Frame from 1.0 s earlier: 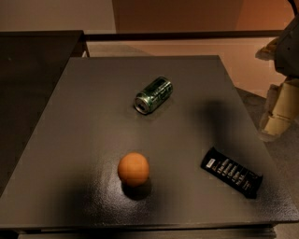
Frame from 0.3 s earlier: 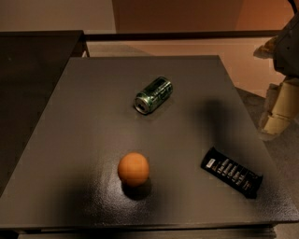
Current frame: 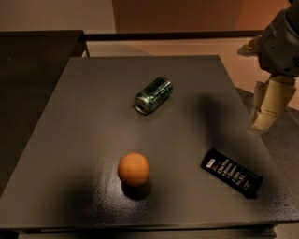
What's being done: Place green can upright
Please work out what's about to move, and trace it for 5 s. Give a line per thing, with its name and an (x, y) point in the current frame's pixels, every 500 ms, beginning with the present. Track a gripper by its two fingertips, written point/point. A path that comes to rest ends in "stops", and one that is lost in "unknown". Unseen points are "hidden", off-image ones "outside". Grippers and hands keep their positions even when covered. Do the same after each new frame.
green can: (153, 95) (153, 95) (153, 95) (153, 95) (153, 95) (153, 95) (153, 95) (152, 94) (151, 92) (145, 84) (139, 79)
robot gripper: (238, 53)/(254, 134) (207, 50)/(233, 123) (175, 49)/(211, 112) (152, 51)/(194, 105) (134, 57)/(180, 104) (127, 70)/(173, 108) (127, 85)/(168, 112) (130, 89)/(160, 110) (133, 92)/(153, 107) (128, 81)/(144, 98) (122, 69)/(135, 91)

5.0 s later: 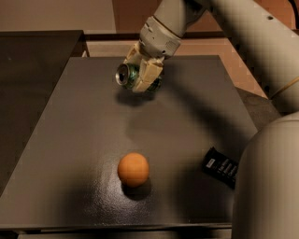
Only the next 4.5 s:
green can: (139, 79) (131, 79) (124, 82) (121, 86) (119, 88) (118, 90) (117, 92) (115, 93) (113, 94) (112, 97)
robot gripper: (122, 69)/(135, 91) (118, 66)/(126, 90) (115, 65)/(117, 91) (115, 69)/(113, 94) (114, 71)/(110, 94) (114, 73)/(109, 94) (114, 74)/(108, 95) (113, 76)/(106, 96) (111, 78)/(104, 98) (110, 81)/(103, 100)

